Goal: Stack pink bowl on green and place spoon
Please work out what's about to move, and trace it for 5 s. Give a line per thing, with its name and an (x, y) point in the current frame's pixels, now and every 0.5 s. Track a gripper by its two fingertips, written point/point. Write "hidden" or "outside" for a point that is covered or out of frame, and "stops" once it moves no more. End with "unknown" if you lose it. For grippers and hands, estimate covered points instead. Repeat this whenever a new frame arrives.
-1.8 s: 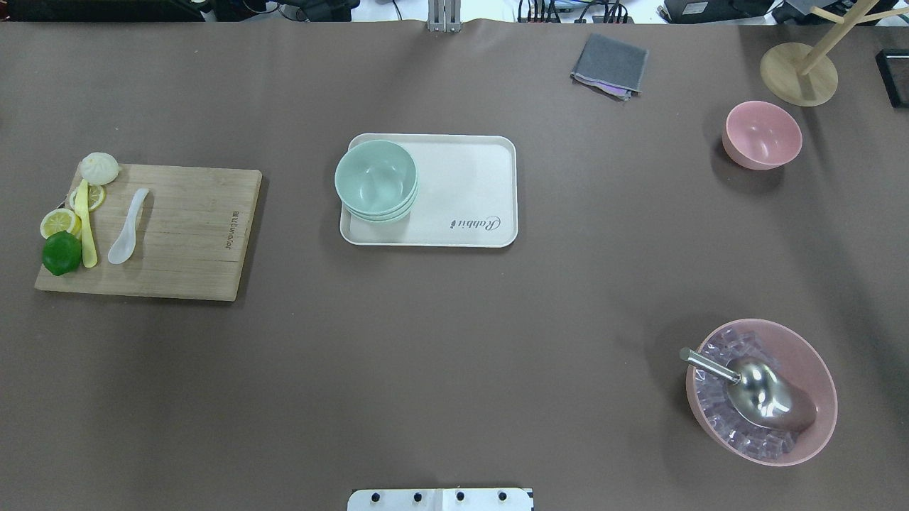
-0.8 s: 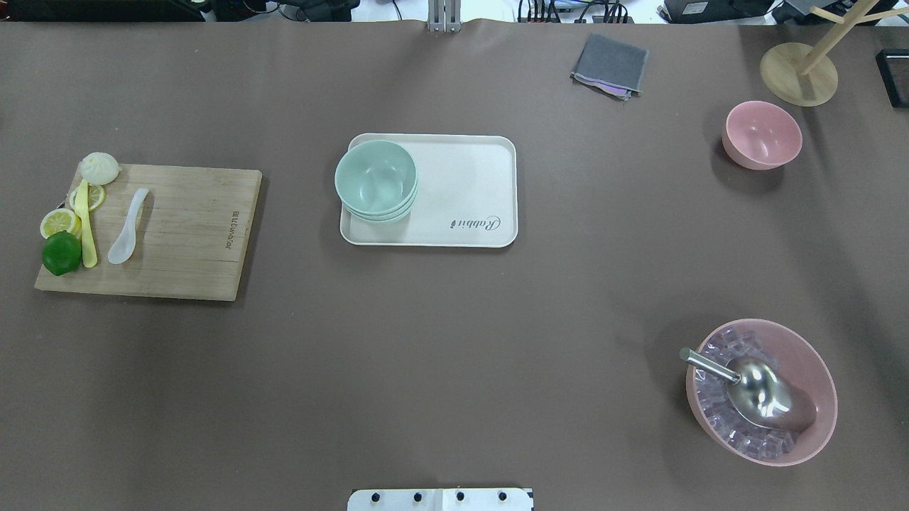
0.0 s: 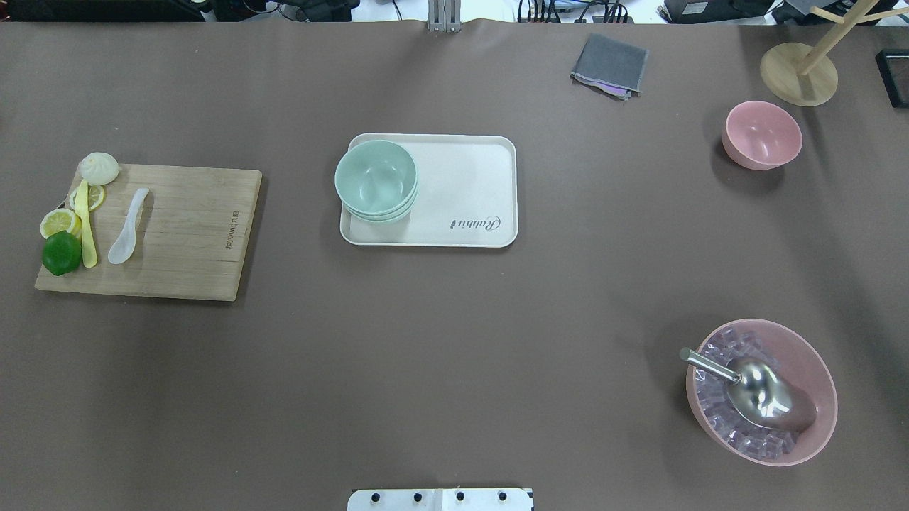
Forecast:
robot's right gripper: outside outside outside outside outside outside outside outside outside (837, 116)/(888, 122) (778, 127)/(826, 134)

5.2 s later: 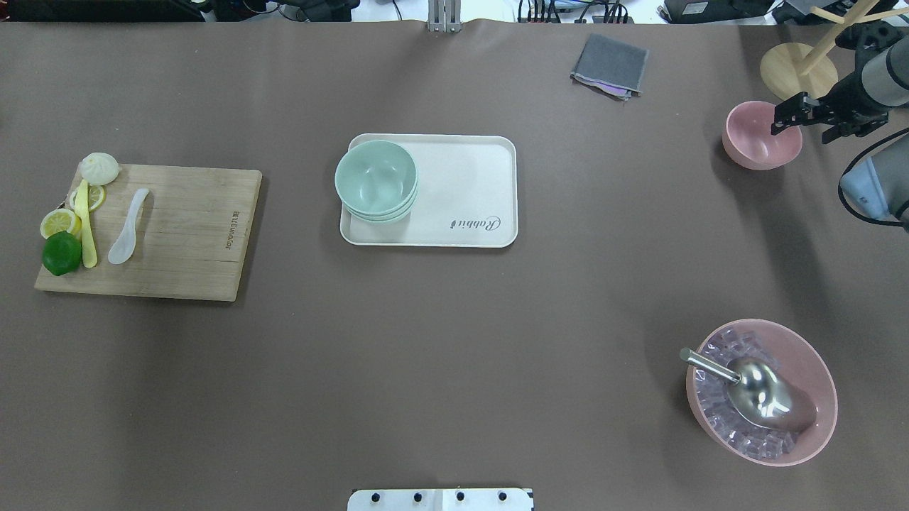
small pink bowl: (761, 135) (761, 135) (756, 133) (699, 104) (615, 81) (559, 99) (511, 101) (493, 105) (487, 108) (486, 108) (460, 112)
robot's left gripper: outside outside outside outside outside (65, 155)/(114, 159) (110, 193)/(153, 197) (115, 209)/(145, 212) (128, 213)/(140, 214) (134, 214)/(143, 215) (134, 208)/(143, 209)
robot's right gripper: (775, 132)/(823, 139) (780, 141)/(822, 148) (788, 141)/(797, 142) (734, 95)/(736, 96) (644, 101)/(646, 103) (593, 121)/(595, 122) (551, 124)/(553, 125) (530, 128)/(532, 129) (525, 131)/(527, 132) (524, 130)/(525, 132) (517, 128)/(518, 129)

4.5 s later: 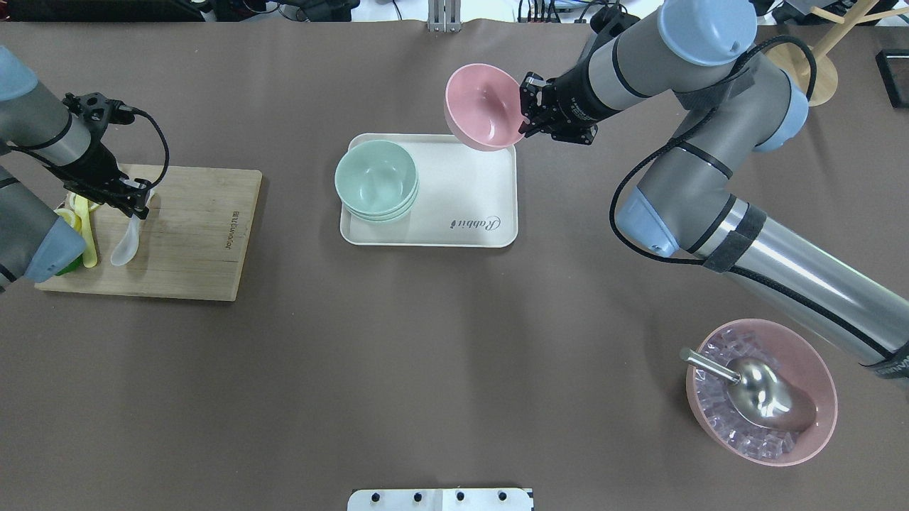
small pink bowl: (486, 108) (459, 112) (432, 120) (407, 138) (381, 155) (374, 164) (374, 172) stops
white soup spoon: (131, 233) (130, 228) (129, 224) (129, 222) (128, 220) (128, 219) (128, 219) (159, 200) (251, 169) (329, 154) (362, 162)
robot's left gripper: (134, 214)/(143, 215) (134, 208)/(144, 209) (134, 200)/(144, 201) (132, 197)/(142, 198) (132, 197)/(142, 198) (132, 198)/(142, 199) (133, 197)/(143, 198) (163, 178)/(173, 178) (276, 137)/(286, 136) (340, 115)/(349, 114) (362, 127)/(372, 126)
robot's right gripper: (523, 130)/(525, 132) (516, 128)/(518, 129) (461, 149)/(463, 150) (417, 175)/(419, 176) (416, 181)/(418, 182) (415, 178)/(417, 179) (409, 170)/(422, 178) (426, 130)/(471, 159) (510, 109)/(555, 133) (601, 104)/(646, 122) (631, 105)/(676, 121)

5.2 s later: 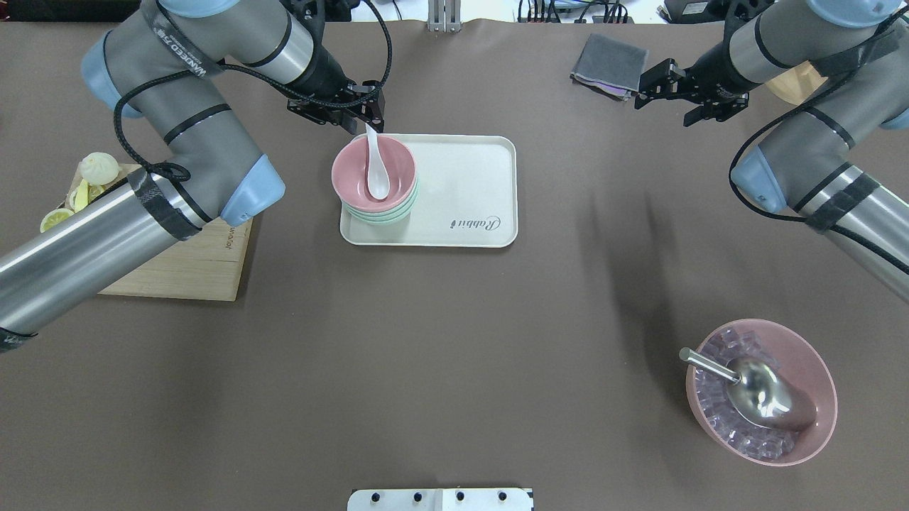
robot's left gripper: (357, 128)/(376, 127) (279, 120)/(329, 118) (108, 78)/(166, 89) outside/(15, 96) outside outside outside outside outside outside outside
robot's right gripper: (638, 106)/(683, 121) (683, 94)/(732, 104) (790, 127)/(844, 124) (886, 151)/outside outside outside outside outside stops

